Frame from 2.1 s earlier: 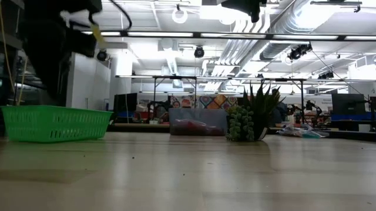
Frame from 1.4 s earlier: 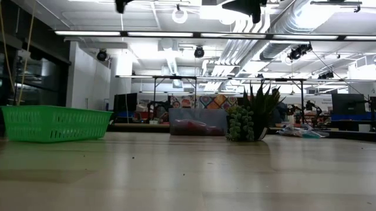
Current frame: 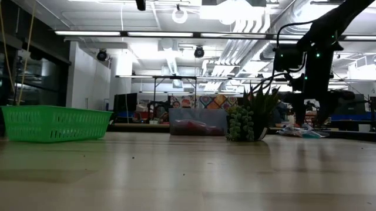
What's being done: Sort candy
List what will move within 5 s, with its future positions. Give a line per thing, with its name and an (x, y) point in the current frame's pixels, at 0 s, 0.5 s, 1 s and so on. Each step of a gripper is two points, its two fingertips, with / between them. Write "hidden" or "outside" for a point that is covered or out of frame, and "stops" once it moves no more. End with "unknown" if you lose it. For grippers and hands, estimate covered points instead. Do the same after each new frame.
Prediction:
teal and clear candy packet: (311, 134) (311, 134) (309, 133) (272, 59) (250, 2) hidden hidden hidden hidden hidden hidden
robot's right gripper: (300, 125)/(318, 125) (305, 140)/(321, 136) (308, 133)/(309, 132) (262, 54)/(262, 54) outside outside outside outside outside outside outside/(302, 22)

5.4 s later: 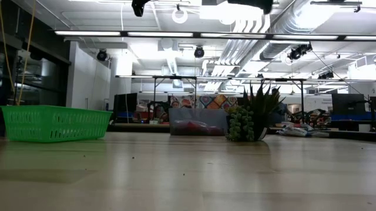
robot's left gripper: outside outside outside outside outside outside outside outside outside outside (59, 73)/(59, 73)
robot's right gripper: outside/(226, 1) outside/(217, 4) outside/(217, 6) (218, 7)/(221, 21) (219, 20)/(223, 31) (220, 25)/(224, 35) (220, 26)/(224, 36) (220, 26)/(224, 36) (218, 20)/(222, 31) (216, 14)/(220, 27) (216, 15)/(221, 28)

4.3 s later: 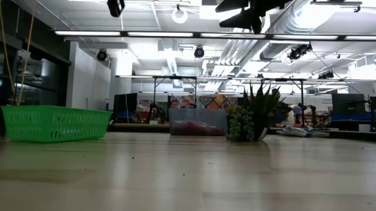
robot's left gripper: outside (93, 38)/(93, 37) (59, 101)/(59, 101) (61, 122)/(62, 122) (53, 133)/(54, 133) (48, 131)/(56, 132) (54, 107)/(66, 104) (151, 3)/outside outside outside outside
robot's right gripper: (215, 13)/(220, 26) (216, 14)/(221, 27) (216, 17)/(221, 30) (218, 21)/(223, 33) (219, 23)/(224, 35) (219, 24)/(224, 36) (219, 25)/(224, 36) (219, 24)/(224, 36) (218, 21)/(223, 34) outside/(213, 3) (227, 34)/(237, 40)

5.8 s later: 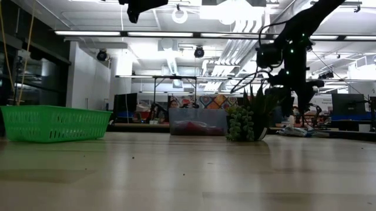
silver candy packet: (294, 131) (295, 132) (287, 123) (256, 74) (213, 2) hidden hidden hidden hidden (126, 25) (61, 76)
robot's left gripper: (168, 1)/outside (168, 1)/outside (168, 1)/outside (167, 2)/outside (167, 2)/outside outside outside outside outside (131, 15)/(131, 15) (79, 68)/(79, 68)
robot's right gripper: (288, 117)/(301, 114) (291, 135)/(303, 130) (294, 131)/(295, 130) (256, 73)/(256, 73) outside outside outside (188, 1)/(188, 2) outside/(189, 6) (200, 15)/(206, 26) (201, 24)/(207, 34)

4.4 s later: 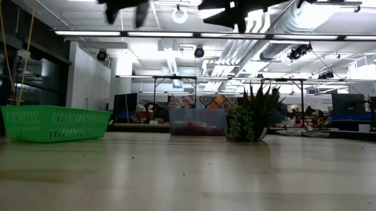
silver candy packet: (142, 14) (61, 68) (62, 106) hidden hidden hidden hidden hidden hidden hidden hidden
gray wrapped candy bar: (318, 134) (318, 134) (318, 134) (318, 134) (318, 134) (318, 134) (318, 134) (318, 134) (318, 134) (313, 128) (291, 94)
robot's left gripper: (147, 3)/(147, 2) (78, 64)/(78, 64) (76, 103)/(76, 103) (69, 120)/(71, 120) (65, 99)/(74, 98) (135, 3)/outside outside outside outside stops
robot's right gripper: (199, 10)/(204, 22) (201, 24)/(207, 34) (202, 28)/(209, 38) (202, 29)/(209, 39) (202, 30)/(209, 39) (202, 22)/(209, 33) (231, 62)/(243, 67) (301, 120)/(314, 115) (311, 134)/(326, 130) (319, 139)/(321, 138) (287, 105)/(287, 105)

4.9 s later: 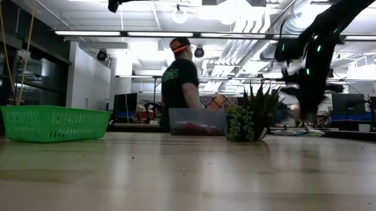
gray wrapped candy bar: (304, 117) (242, 1) hidden hidden hidden (117, 31) (55, 95) hidden hidden hidden hidden
robot's left gripper: outside outside outside outside outside (124, 27)/(124, 27) (76, 94)/(76, 93) (76, 113)/(76, 113) (79, 122)/(84, 121) (80, 103)/(92, 95) (140, 2)/outside
robot's right gripper: (302, 117)/(302, 117) (235, 8)/(235, 9) outside outside outside outside/(197, 13) (198, 17)/(203, 30) (199, 18)/(204, 32) (200, 21)/(205, 34) (200, 21)/(205, 34) (200, 16)/(206, 31)

